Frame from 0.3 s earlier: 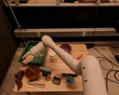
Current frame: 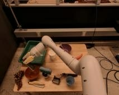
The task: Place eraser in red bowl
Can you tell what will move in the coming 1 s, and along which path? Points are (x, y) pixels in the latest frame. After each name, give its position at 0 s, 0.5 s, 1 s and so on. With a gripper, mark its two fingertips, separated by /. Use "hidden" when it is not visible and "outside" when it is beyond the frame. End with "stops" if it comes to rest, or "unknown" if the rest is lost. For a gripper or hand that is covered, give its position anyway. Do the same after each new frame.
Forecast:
dark rectangular eraser: (30, 66) (31, 66) (31, 70)
robot's right gripper: (24, 61)/(25, 64) (24, 60)/(26, 66) (24, 60)/(26, 66)

